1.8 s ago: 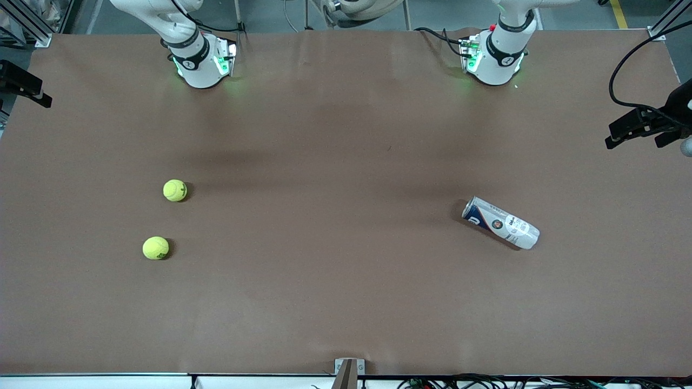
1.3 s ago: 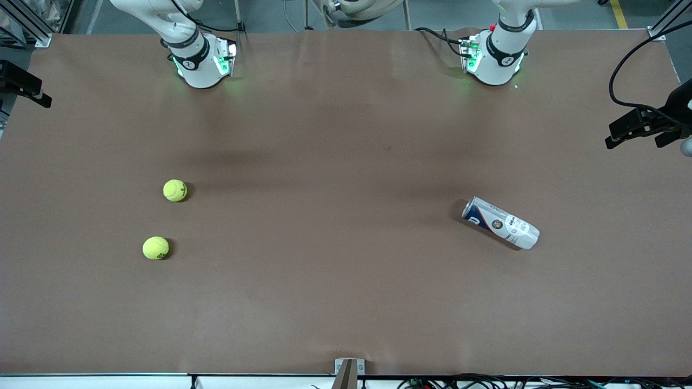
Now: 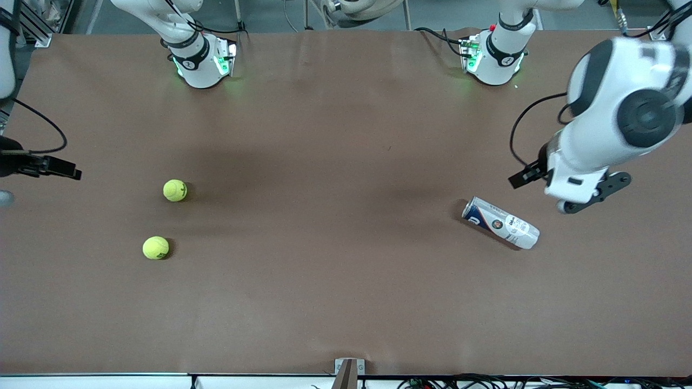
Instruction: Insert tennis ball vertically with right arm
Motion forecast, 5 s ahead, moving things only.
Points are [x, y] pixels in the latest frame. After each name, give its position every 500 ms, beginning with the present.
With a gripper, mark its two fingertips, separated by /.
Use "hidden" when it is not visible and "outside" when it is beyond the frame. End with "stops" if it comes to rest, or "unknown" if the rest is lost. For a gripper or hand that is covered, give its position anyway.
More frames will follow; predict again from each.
yellow tennis ball: [175, 190] [175, 190] [175, 190] [175, 190] [174, 190] [173, 191] [173, 191] [172, 193] [175, 193] [185, 190] [200, 188]
white and blue tennis ball can: [501, 223] [501, 223] [501, 223] [501, 223] [501, 223] [501, 223] [501, 223] [501, 223] [503, 224] [504, 228] [475, 229]
robot's left gripper: [517, 179]/[552, 161] [504, 213]/[525, 185] [507, 235]/[516, 205] [509, 239]/[517, 211] [511, 242]/[518, 215] [506, 240]/[514, 214] [501, 239]/[511, 214] [501, 239]/[511, 215] [504, 240]/[512, 219] [510, 244]/[515, 227] [481, 249]/[484, 231]
robot's right gripper: [40, 173]/[78, 175] [102, 185]/[131, 191] [144, 188]/[170, 194] [152, 191]/[178, 197] [158, 187]/[183, 193] [164, 189]/[181, 193] [164, 190]/[180, 196] [163, 191]/[179, 198] [164, 190]/[181, 199] [178, 185]/[193, 196] [192, 185]/[207, 197]

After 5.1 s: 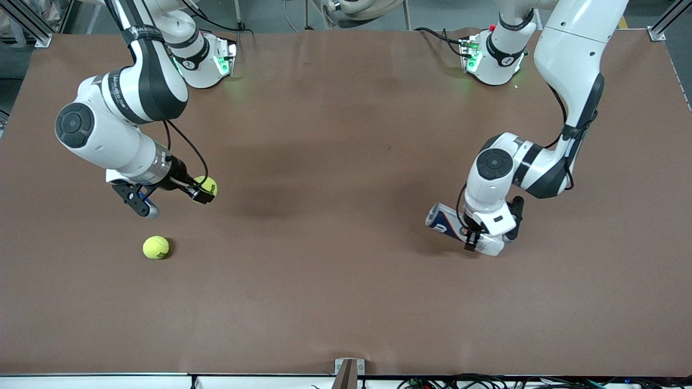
yellow tennis ball: [204, 188] [219, 182] [235, 176] [262, 181] [289, 186] [312, 188] [325, 183] [332, 176] [329, 178] [329, 182] [331, 186]
white and blue tennis ball can: [465, 229] [438, 224] [412, 218] [386, 210] [361, 201] [341, 195] [336, 195] [332, 193] stops
robot's left gripper: [469, 247]/[474, 230] [441, 242]/[444, 225] [416, 235]/[418, 219] [384, 227]/[383, 209] [354, 217]/[353, 198] [337, 212]/[337, 193] [330, 209]/[330, 189] stops
robot's right gripper: [196, 185]/[210, 198] [207, 178]/[222, 193] [228, 171]/[241, 187] [261, 166]/[273, 182] [290, 168]/[301, 184] [308, 186]/[318, 204] [318, 183]/[328, 200] [326, 169]/[337, 186] [322, 171]/[333, 188] [321, 172]/[332, 189] [315, 169]/[332, 194]

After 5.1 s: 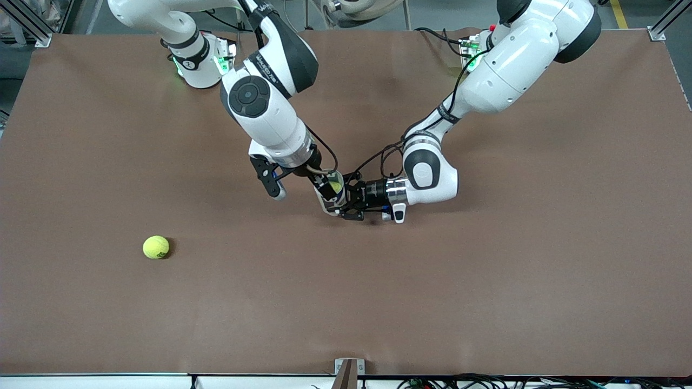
yellow tennis ball: [156, 247] [156, 247] [156, 247] [156, 247] [156, 247] [157, 247] [160, 244] [171, 234] [182, 223] [255, 179] [279, 177]
robot's right gripper: [314, 170]/[331, 195] [240, 202]/[262, 224] [148, 225]/[173, 239] [136, 242]/[161, 252] [138, 245]/[164, 254] [137, 245]/[163, 254] [140, 244]/[165, 252] [146, 245]/[163, 251] [171, 220]/[189, 230] [247, 173]/[264, 188] [289, 160]/[305, 177]

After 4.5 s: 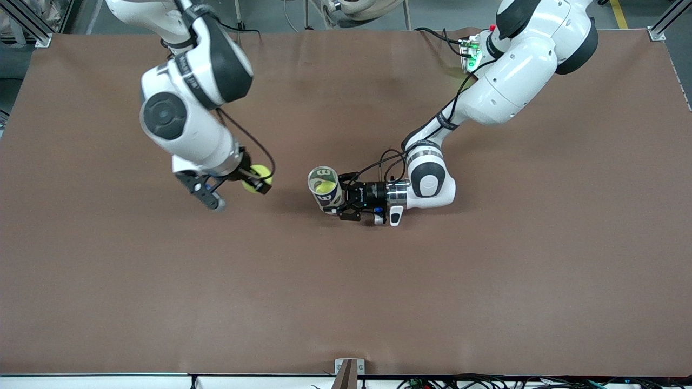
yellow tennis ball: [256, 178] [279, 177] [302, 177] [319, 178] [322, 183] [327, 187] [337, 196] [339, 200] [340, 204] [342, 207] [343, 214]
white and blue tennis ball can: [327, 191] [327, 191] [327, 191] [327, 191] [327, 191] [330, 194] [339, 203] [340, 205] [342, 208] [343, 210] [344, 215]
robot's left gripper: [322, 208]/[323, 188] [322, 208]/[323, 188] [323, 209]/[323, 188] [323, 209]/[323, 188] [323, 209]/[323, 188] [325, 211]/[325, 191] [336, 222]/[335, 202] [337, 225]/[336, 204] [338, 227]/[337, 203] [339, 230]/[338, 202] [341, 232]/[340, 204]
robot's right gripper: [248, 173]/[265, 187] [290, 160]/[305, 177] [305, 166]/[319, 184] [311, 167]/[325, 185] [303, 169]/[323, 194] [222, 207]/[247, 228] [148, 225]/[175, 239] [138, 226]/[166, 238] [138, 226]/[166, 238] [119, 229]/[148, 237] [52, 206]/[88, 210]

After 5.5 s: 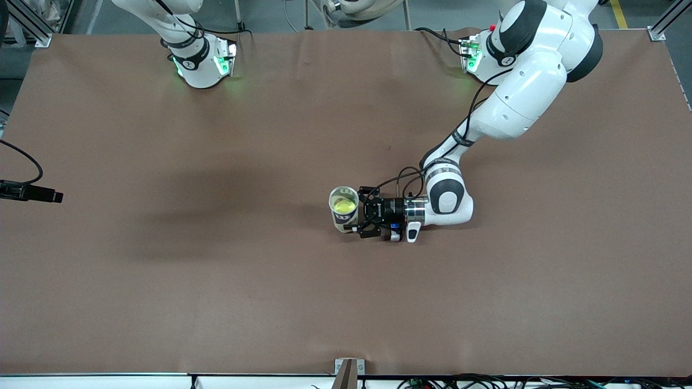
robot's left gripper: [343, 226]/[343, 199] [348, 225]/[349, 198] [354, 230]/[356, 202] [379, 238]/[384, 212] [431, 247]/[443, 226] [492, 239]/[515, 224] [559, 210]/[593, 203] [622, 169]/[667, 162] stops
robot's right gripper: [22, 193]/[60, 198] [19, 190]/[59, 193] [18, 186]/[60, 189] [4, 157]/[47, 159] [21, 136]/[64, 138] [12, 120]/[55, 123] [4, 108]/[48, 111] [4, 102]/[49, 103] [10, 98]/[57, 97] stops

